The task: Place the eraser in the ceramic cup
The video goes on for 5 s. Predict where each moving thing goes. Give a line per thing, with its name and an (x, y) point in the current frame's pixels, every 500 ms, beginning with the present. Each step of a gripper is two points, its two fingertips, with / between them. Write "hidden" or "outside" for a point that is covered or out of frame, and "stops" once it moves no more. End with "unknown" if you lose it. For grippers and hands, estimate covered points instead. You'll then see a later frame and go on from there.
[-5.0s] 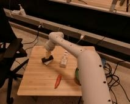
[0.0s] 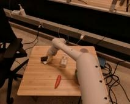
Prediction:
black eraser: (46, 59) (46, 59) (46, 59) (47, 56) (48, 54) (49, 52) (50, 49) (51, 47) (54, 45) (57, 44) (61, 43)
robot's right gripper: (48, 62)/(47, 56) (48, 61)/(47, 55) (48, 62)/(47, 57) (47, 57)/(46, 56) (47, 50)/(47, 49) (51, 47)/(51, 42) (54, 48)/(54, 41) (54, 49)/(54, 42) (56, 45)/(56, 42) (58, 45)/(58, 44) (65, 44)/(65, 43)

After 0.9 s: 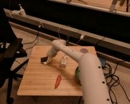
black eraser: (46, 59) (47, 57) (48, 54) (49, 52) (50, 50) (51, 47) (53, 45) (57, 44) (60, 43) (63, 43) (66, 43)
robot's right gripper: (48, 62)/(47, 57) (47, 58)/(47, 57) (46, 51)/(46, 51) (51, 46)/(51, 43) (53, 48)/(53, 41) (54, 48)/(54, 41) (56, 47)/(56, 41) (57, 45)/(57, 44) (64, 44)/(64, 43) (64, 45)/(65, 41) (67, 46)/(68, 41)

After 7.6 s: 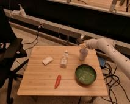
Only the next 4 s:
black eraser: (81, 42) (81, 45) (82, 44) (85, 45) (87, 46) (88, 48) (88, 50) (86, 52) (84, 51)
robot's right gripper: (80, 47)/(86, 42) (80, 48)/(86, 44) (83, 47)/(86, 44) (88, 46)/(88, 46) (90, 47)/(91, 47) (92, 49)/(92, 48) (89, 52)/(94, 49) (86, 55)/(95, 49) (85, 55)/(93, 49)

